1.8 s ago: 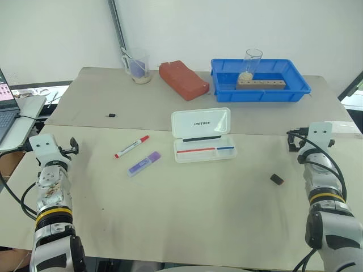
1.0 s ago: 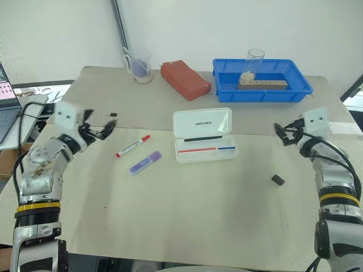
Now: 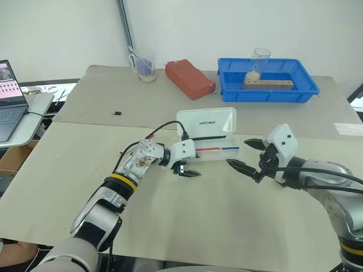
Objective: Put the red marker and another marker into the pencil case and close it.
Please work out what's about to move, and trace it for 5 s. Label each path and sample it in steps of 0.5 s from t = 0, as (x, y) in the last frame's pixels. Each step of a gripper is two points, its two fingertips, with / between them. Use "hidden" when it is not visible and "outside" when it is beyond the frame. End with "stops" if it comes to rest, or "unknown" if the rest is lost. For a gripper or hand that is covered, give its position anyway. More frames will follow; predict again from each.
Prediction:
translucent white pencil case: (208, 134) (208, 148) (208, 156) stops
red-capped white marker: (137, 145) (137, 145) (137, 145) (137, 145) (135, 145) (137, 145) (137, 145) (181, 130) (207, 147) (209, 162) (208, 162)
left gripper: (201, 175)/(200, 157) (197, 181)/(196, 172) (195, 191)/(195, 178) (193, 200)/(196, 174) (190, 193)/(194, 164) (144, 137)/(130, 120) (134, 151)/(128, 144) (172, 138)/(169, 131) (196, 152)/(195, 146) (195, 162)/(193, 144) (168, 166)/(160, 147)
right gripper: (226, 160)/(244, 142) (227, 175)/(241, 154) (227, 181)/(239, 159) (225, 176)/(238, 154) (224, 172)/(237, 150) (187, 146)/(200, 120) (180, 147)/(193, 120) (209, 162)/(221, 136) (222, 171)/(236, 147) (221, 169)/(235, 146) (200, 168)/(210, 142)

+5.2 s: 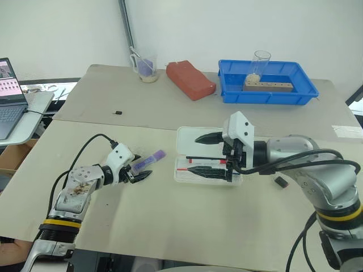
purple highlighter: (149, 162) (157, 151) (200, 173) (198, 176) (198, 176) (198, 176) (197, 176) (200, 176) stops
small black eraser: (281, 181) (281, 181) (280, 180) (280, 180) (280, 180) (277, 178) (263, 169) (237, 174) (231, 177) stops
left gripper: (153, 171)/(141, 156) (157, 158)/(151, 149) (196, 179)/(195, 168) (200, 183)/(202, 165) (210, 186)/(214, 159) (218, 188)/(224, 155) (213, 190)/(218, 157) (204, 194)/(208, 163) (199, 187)/(200, 157) (183, 108)/(180, 105) (190, 127)/(188, 124)
right gripper: (187, 169)/(195, 141) (197, 172)/(205, 146) (209, 178)/(219, 154) (230, 181)/(242, 159) (254, 185)/(266, 166) (266, 185)/(278, 171) (258, 173)/(260, 166) (234, 178)/(234, 172) (228, 182)/(233, 159) (216, 138)/(233, 115) (218, 137)/(235, 113)

